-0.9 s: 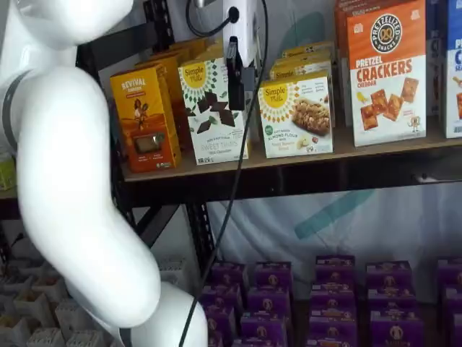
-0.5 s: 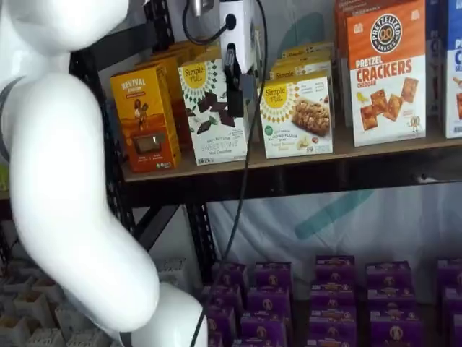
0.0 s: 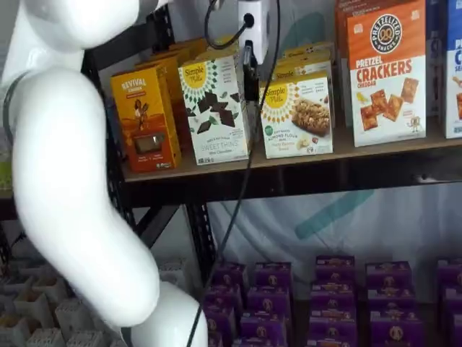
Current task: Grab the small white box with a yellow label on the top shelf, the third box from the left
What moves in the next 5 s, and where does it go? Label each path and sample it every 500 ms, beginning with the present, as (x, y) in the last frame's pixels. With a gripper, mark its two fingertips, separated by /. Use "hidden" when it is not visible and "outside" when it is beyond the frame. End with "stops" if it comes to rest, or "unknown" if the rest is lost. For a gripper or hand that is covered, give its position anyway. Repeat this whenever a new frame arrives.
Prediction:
white and yellow almond flour bar box: (296, 116) (296, 116) (296, 116) (296, 116) (296, 116) (296, 116) (293, 116) (291, 116) (288, 116) (274, 127) (262, 141)
gripper: (252, 99)/(261, 71) (274, 101)/(280, 76) (279, 106)/(285, 88) (281, 109)/(287, 92) (283, 109)/(287, 94) (282, 108)/(285, 96) (282, 106)/(285, 97) (284, 103)/(286, 96) (275, 102)/(278, 95) (259, 110)/(263, 104) (245, 122)/(250, 116)

